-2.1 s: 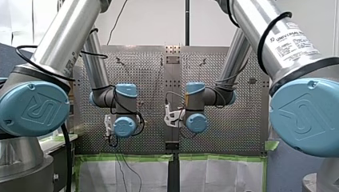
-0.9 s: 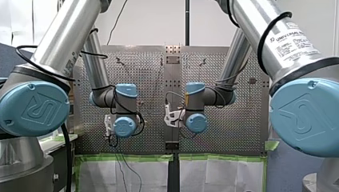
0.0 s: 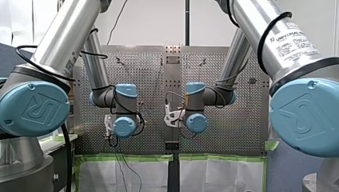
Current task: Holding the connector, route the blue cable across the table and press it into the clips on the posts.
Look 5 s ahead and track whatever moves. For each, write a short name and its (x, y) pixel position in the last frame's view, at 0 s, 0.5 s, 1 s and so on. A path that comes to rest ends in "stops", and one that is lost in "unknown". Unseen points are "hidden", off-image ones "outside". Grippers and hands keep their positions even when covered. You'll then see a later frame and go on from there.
blue cable with connector: (129, 151) (129, 151) (129, 151) (129, 151) (129, 151) (129, 152) (129, 152) (128, 151) (127, 147) (126, 142) (123, 136)
robot's left gripper: (138, 116) (138, 116) (138, 116) (138, 116) (138, 115) (138, 116) (138, 116) (138, 116) (124, 117) (126, 101) (123, 83)
robot's right gripper: (181, 114) (181, 114) (181, 114) (181, 114) (179, 117) (179, 128) (179, 128) (179, 128) (176, 113) (170, 96) (166, 83)

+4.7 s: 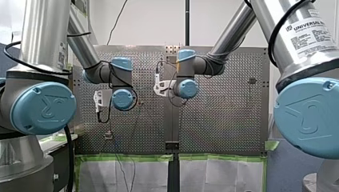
blue cable with connector: (125, 141) (122, 133) (119, 127) (118, 125) (116, 123) (115, 123) stops
robot's left gripper: (125, 95) (121, 75) (116, 66) (115, 65) (111, 59) (110, 58) (109, 58) (109, 62) (108, 62) (107, 66) (106, 70)
robot's right gripper: (168, 88) (164, 86) (160, 82) (153, 72) (150, 67) (149, 64) (147, 62) (146, 63) (146, 65) stops

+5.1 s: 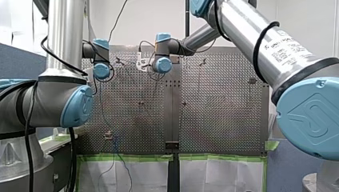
robot's left gripper: (106, 71) (108, 69) (111, 61) (117, 60) (122, 56) (126, 58) (128, 58) (129, 61) (129, 62) (127, 68) (126, 77)
robot's right gripper: (149, 67) (149, 67) (149, 67) (150, 68) (151, 68) (153, 69) (154, 69) (154, 69) (154, 69) (154, 73) (157, 82)

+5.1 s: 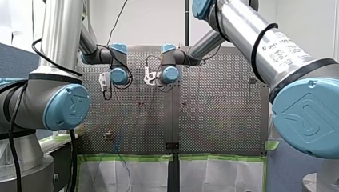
blue cable with connector: (118, 129) (117, 135) (117, 140) (119, 140) (121, 135) (123, 131) (127, 127) (126, 125) (127, 125) stops
robot's left gripper: (126, 78) (125, 91) (127, 100) (129, 104) (130, 103) (129, 104) (128, 99) (126, 102) (127, 101) (129, 100) (139, 96)
robot's right gripper: (157, 83) (157, 92) (158, 99) (161, 101) (165, 101) (168, 100) stops

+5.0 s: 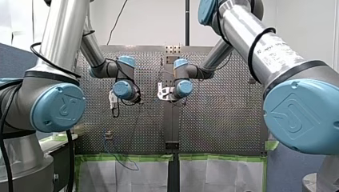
blue cable with connector: (128, 123) (130, 121) (131, 122) (131, 122) (131, 122) (131, 121) (131, 115) (131, 108) (131, 102) (131, 100) (132, 99)
robot's left gripper: (139, 96) (147, 96) (149, 103) (152, 106) (152, 105) (153, 102) (151, 90) (149, 77) (148, 59) (151, 64) (151, 60)
robot's right gripper: (170, 99) (172, 99) (173, 99) (172, 99) (172, 99) (172, 97) (173, 82) (174, 66) (176, 53) (178, 60) (182, 59)

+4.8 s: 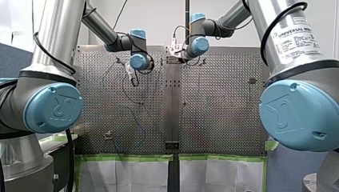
robot's left gripper: (151, 63) (151, 63) (150, 68) (151, 71) (151, 67) (152, 65) (155, 55) (162, 52) (168, 56) (169, 54) (173, 61)
robot's right gripper: (180, 60) (185, 59) (189, 62) (190, 62) (190, 62) (189, 62) (190, 61) (190, 56) stops

